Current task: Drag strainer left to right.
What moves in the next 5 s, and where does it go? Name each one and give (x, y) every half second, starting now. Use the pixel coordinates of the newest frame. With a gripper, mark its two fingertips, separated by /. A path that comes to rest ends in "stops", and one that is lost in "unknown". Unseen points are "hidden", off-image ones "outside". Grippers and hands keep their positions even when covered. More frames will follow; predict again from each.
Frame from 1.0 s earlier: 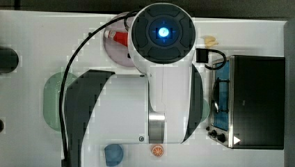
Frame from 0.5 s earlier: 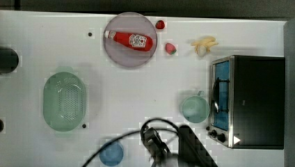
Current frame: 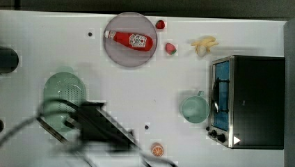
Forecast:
green oval strainer: (65, 101) (65, 101) (65, 101) (65, 101) (65, 101) (69, 102) (89, 96) (111, 97) (132, 99) (150, 101) (159, 102)
gripper: (125, 137)/(96, 110) (76, 116)/(55, 99) (68, 112)/(58, 92) (76, 110)/(73, 90) (79, 110)/(78, 91) (86, 111)/(86, 93) (103, 107)/(105, 88) (125, 109)/(127, 91) (146, 112)/(147, 94) (161, 113)/(163, 95) (170, 112)/(172, 93)

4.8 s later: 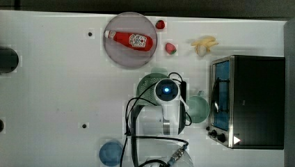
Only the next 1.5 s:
gripper: (168, 111)/(169, 93) (173, 112)/(173, 94) (170, 111)/(162, 92) (180, 110)/(165, 83)

